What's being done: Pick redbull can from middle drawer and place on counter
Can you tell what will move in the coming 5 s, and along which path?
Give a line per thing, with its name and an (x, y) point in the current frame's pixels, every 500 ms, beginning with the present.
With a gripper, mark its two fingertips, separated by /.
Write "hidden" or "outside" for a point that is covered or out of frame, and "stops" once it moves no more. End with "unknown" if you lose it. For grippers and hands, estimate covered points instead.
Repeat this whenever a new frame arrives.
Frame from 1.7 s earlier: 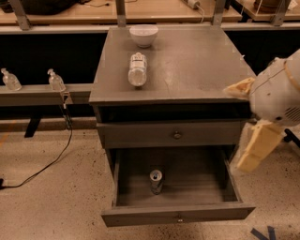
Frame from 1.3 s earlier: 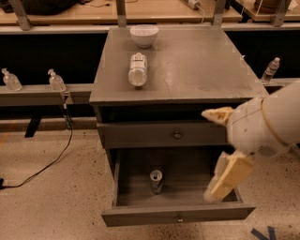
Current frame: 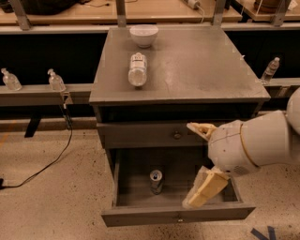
robot gripper with yellow fingers: (187, 125)/(185, 205) (177, 130)/(173, 204) (167, 136)/(161, 204) (160, 142)/(153, 204) (162, 151)/(154, 209) (166, 161)/(155, 214) (169, 165)/(154, 210) (170, 166)/(152, 204) (168, 165)/(149, 198) (166, 165)/(147, 191) (159, 167)/(147, 182)

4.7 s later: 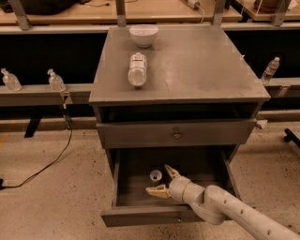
silver Red Bull can: (157, 182) (157, 180) (158, 176) (163, 165) (171, 144) (173, 130) (175, 122) (177, 112) (179, 101) (174, 85) (178, 74)
robot gripper with yellow fingers: (165, 165)/(146, 189) (159, 166)/(148, 180) (158, 162)/(150, 174) (162, 151)/(156, 164) (168, 128)/(164, 143) (172, 113)/(169, 126) (174, 104)/(171, 117) (177, 92)/(176, 105) (179, 80)/(178, 94) (179, 63)/(180, 75) (183, 52)/(183, 63)

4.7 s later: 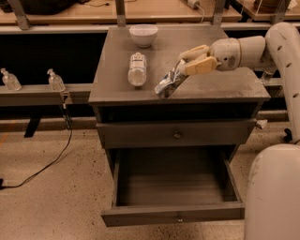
silver Red Bull can: (172, 79) (181, 72) (189, 64) (193, 72) (193, 71) (195, 65) (200, 56) (198, 62) (196, 63) (194, 62) (194, 62)
robot gripper with yellow fingers: (179, 58)/(180, 69) (185, 49)/(185, 60) (192, 41)/(190, 52) (193, 49)/(190, 60) (193, 48)/(190, 59) (195, 43)/(191, 55) (197, 36)/(194, 48) (196, 41)/(192, 55) (198, 44)/(192, 61) (203, 37)/(195, 67) (212, 34)/(203, 68)

